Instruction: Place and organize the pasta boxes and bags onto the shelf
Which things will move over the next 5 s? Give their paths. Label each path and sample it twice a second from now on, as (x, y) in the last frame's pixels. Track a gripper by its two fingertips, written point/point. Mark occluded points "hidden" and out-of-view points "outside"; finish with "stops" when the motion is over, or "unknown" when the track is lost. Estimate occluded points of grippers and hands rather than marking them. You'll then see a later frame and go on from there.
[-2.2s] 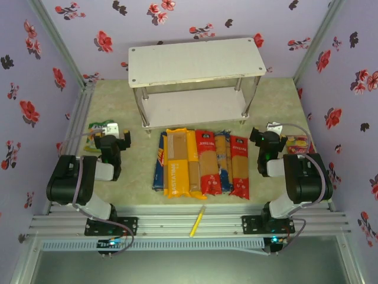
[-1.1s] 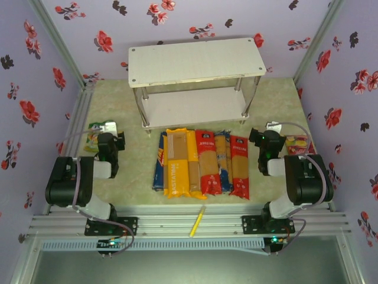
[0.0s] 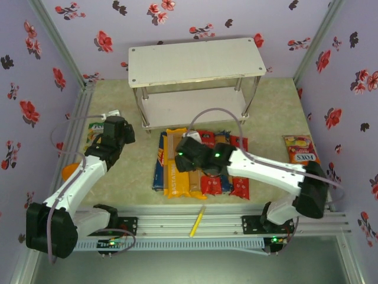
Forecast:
yellow spaghetti bag: (178, 163) (178, 163) (178, 163) (178, 163) (177, 162) (176, 161) (180, 153) (199, 133) (221, 111) (227, 102) (229, 98)
robot's left gripper: (120, 130)/(128, 128) (121, 133)/(130, 130) (122, 137)/(131, 134) (122, 139)/(131, 136) (123, 139)/(132, 137) (124, 140)/(132, 137) (125, 138)/(133, 135) (124, 134)/(133, 132) stops
robot's right gripper: (182, 161)/(198, 156) (172, 172)/(190, 167) (169, 178)/(189, 173) (169, 179)/(189, 175) (174, 178)/(184, 176) (178, 176)/(180, 175) (179, 168)/(182, 167) (201, 147)/(203, 147) (223, 126)/(225, 125) (229, 116)/(231, 116) (231, 112)/(233, 111)

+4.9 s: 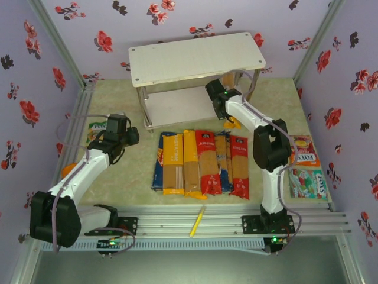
yellow Pastatime spaghetti bag: (173, 164) (173, 164) (173, 164) (173, 164) (173, 164) (173, 164) (173, 164) (174, 164) (176, 164) (173, 157) (174, 140)
robot's left gripper: (125, 135)/(134, 132) (126, 135)/(134, 132) (126, 133)/(134, 131) (128, 133)/(136, 131) (156, 142)/(164, 142) (166, 154)/(175, 155) (162, 163)/(175, 163) (165, 169)/(177, 168) (173, 168)/(173, 168) (170, 162)/(170, 162) (170, 143)/(170, 143)
robot's right gripper: (231, 112)/(233, 111) (230, 110)/(233, 110) (228, 101)/(234, 98) (228, 105)/(239, 102) (222, 129)/(235, 128) (207, 161)/(220, 160) (204, 162)/(219, 161) (204, 161)/(219, 160) (204, 161)/(220, 160) (204, 159)/(220, 158) (206, 158)/(222, 157)

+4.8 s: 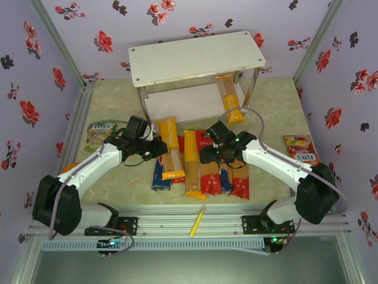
yellow Pastatime spaghetti bag: (169, 148) (180, 129) (191, 109) (199, 100) (201, 101) (203, 99) (207, 102) stops
robot's left gripper: (167, 151)/(167, 151) (179, 122)/(179, 122) (189, 109)/(189, 109) (196, 103)/(196, 103) (199, 103)/(199, 103) (200, 103)/(201, 103) (200, 101)/(203, 99) (191, 103)/(194, 103) (185, 118)/(187, 118) (188, 120)/(190, 120) (191, 120)/(193, 120)
robot's right gripper: (204, 158)/(220, 157) (213, 157)/(230, 156) (227, 147)/(244, 149) (229, 146)/(246, 148) (229, 146)/(245, 149) (228, 147)/(245, 149) (228, 147)/(245, 149) (228, 147)/(244, 150) (221, 137)/(224, 137) (213, 128)/(215, 129) (212, 128)/(214, 129)

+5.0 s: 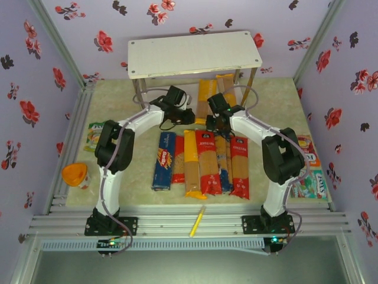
yellow and clear spaghetti bag: (193, 164) (193, 164) (193, 164) (193, 164) (193, 164) (193, 164) (193, 164) (190, 155) (187, 144) (187, 119) (188, 107)
robot's left gripper: (191, 121)/(193, 121) (195, 121)/(197, 120) (196, 119)/(199, 119) (178, 120)/(184, 120) (176, 153)/(185, 152) (182, 163)/(191, 162) (186, 164)/(192, 163) (192, 163)/(192, 163) (184, 147)/(184, 147) (184, 116)/(184, 116) (187, 106)/(187, 106)
robot's right gripper: (212, 128)/(214, 129) (214, 126)/(218, 127) (215, 125)/(220, 126) (216, 121)/(228, 123) (217, 133)/(231, 135) (217, 135)/(231, 137) (218, 134)/(232, 136) (218, 134)/(232, 136) (218, 134)/(232, 136) (216, 136)/(229, 138) (214, 136)/(228, 138)

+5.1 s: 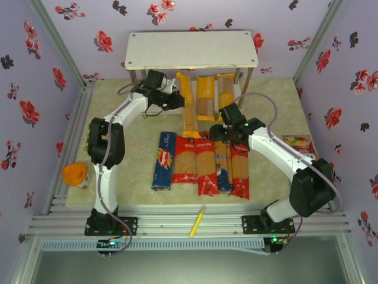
yellow and clear spaghetti bag: (188, 105) (185, 102) (187, 97) (187, 101) (186, 101) (186, 101) (186, 101) (186, 101) (186, 98) stops
robot's left gripper: (185, 104)/(185, 104) (182, 101)/(182, 101) (183, 96)/(184, 96) (180, 95)/(184, 94) (170, 100)/(176, 99) (179, 121)/(179, 121) (182, 135)/(182, 135) (186, 131)/(186, 131) (185, 124)/(185, 124) (186, 121)/(186, 121) (170, 108)/(177, 108)

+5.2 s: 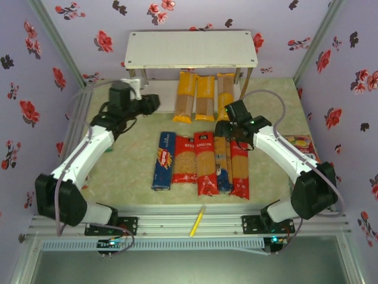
robot's left gripper: (149, 99)/(158, 98) (127, 103)/(137, 100) (131, 103)/(141, 100) (133, 99)/(143, 96) (137, 100)/(143, 98) (139, 97)/(143, 97) (140, 99)/(143, 98) (136, 91)/(145, 90) (144, 81)/(147, 81) (144, 81)/(146, 82) (144, 90)/(145, 91)
robot's right gripper: (221, 131)/(236, 134) (243, 109)/(259, 119) (243, 96)/(258, 105) (240, 88)/(255, 96) (242, 87)/(255, 94) (243, 87)/(247, 90) (244, 88)/(248, 90) (245, 88)/(249, 91) (245, 89)/(250, 91) (246, 89)/(250, 91) (248, 93)/(252, 95)

